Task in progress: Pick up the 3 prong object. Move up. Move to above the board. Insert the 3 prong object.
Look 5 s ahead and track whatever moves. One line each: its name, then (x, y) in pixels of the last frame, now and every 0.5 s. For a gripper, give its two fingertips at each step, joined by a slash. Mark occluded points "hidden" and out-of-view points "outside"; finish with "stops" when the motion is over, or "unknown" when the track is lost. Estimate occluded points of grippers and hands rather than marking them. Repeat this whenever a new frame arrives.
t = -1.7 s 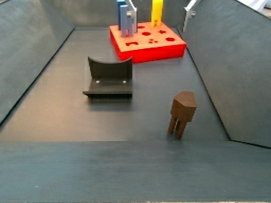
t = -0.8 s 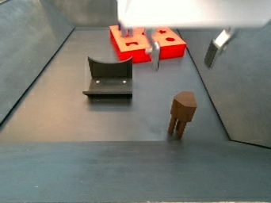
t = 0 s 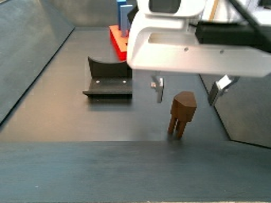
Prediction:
brown three-prong peg: (182, 112) (182, 110) (182, 109) (183, 97) (186, 83) (188, 69) (194, 39) (194, 13) (178, 5) (169, 2) hidden
gripper: (162, 100)/(207, 103) (172, 107)/(192, 108) (173, 106)/(193, 107) (174, 104)/(194, 105) (177, 87)/(199, 89) (177, 59)/(202, 62) (182, 24)/(211, 29) outside outside outside outside

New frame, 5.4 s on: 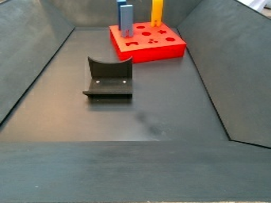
brown three-prong peg: hidden hidden (158, 3) (157, 16) (157, 22) (156, 22) (156, 23) (156, 24) (154, 24) stops
gripper: outside outside outside (150, 6)/(162, 7) (150, 14)/(161, 16) (151, 13)/(159, 16) (146, 14)/(153, 17) (149, 15)/(156, 17) (147, 14)/(153, 17) stops

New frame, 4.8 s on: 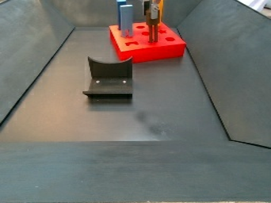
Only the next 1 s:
gripper: (146, 14)/(153, 17) (146, 15)/(153, 18) (146, 19)/(151, 23)

